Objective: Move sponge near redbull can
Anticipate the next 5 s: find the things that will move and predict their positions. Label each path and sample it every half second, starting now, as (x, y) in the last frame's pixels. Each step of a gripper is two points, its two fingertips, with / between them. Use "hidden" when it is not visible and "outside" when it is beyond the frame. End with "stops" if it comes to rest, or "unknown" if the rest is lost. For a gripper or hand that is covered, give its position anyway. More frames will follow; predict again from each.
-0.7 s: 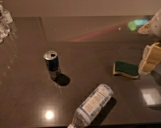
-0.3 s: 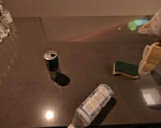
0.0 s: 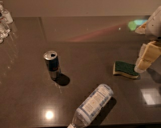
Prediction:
green and yellow sponge: (126, 70) (126, 70) (126, 70) (126, 70) (126, 70) (126, 70) (126, 71) (125, 69) (118, 65) (109, 62) (99, 62)
robot gripper: (137, 71)/(136, 31) (134, 73)/(133, 37) (132, 77)/(132, 43) (131, 81)/(131, 50) (130, 83)/(129, 54) (128, 84)/(128, 58) (127, 78)/(126, 64) (126, 75)/(125, 61) (120, 71)/(118, 58) (110, 68)/(109, 55) (100, 67)/(98, 55)

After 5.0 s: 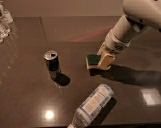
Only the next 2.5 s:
green and yellow sponge: (99, 62) (92, 65) (86, 67) (81, 69) (80, 69) (79, 69)
robot gripper: (100, 67)/(98, 55) (94, 70)/(92, 57) (88, 72)/(86, 59) (83, 73)/(81, 61) (82, 74)/(80, 61) (81, 74)/(79, 61)

